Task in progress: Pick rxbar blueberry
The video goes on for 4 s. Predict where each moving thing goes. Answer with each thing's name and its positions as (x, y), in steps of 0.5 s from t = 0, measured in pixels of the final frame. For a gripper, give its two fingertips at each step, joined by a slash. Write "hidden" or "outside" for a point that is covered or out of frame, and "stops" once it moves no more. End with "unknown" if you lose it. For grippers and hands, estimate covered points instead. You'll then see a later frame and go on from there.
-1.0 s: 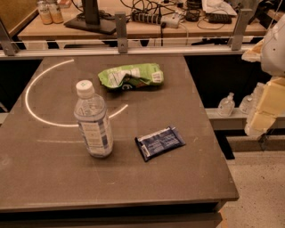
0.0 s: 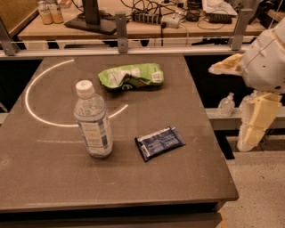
dark blue RXBAR packet: (160, 143) (160, 143) (160, 143) (160, 143) (160, 143) (160, 143) (162, 141) (165, 138) (167, 134)
robot gripper: (210, 70)/(243, 148) (184, 82)/(225, 156) (167, 89)/(208, 158) (158, 97)/(197, 160) (152, 108)/(191, 166) (151, 115)/(185, 166) (155, 118)/(181, 160) (161, 120)/(179, 151) (167, 122)/(177, 142)

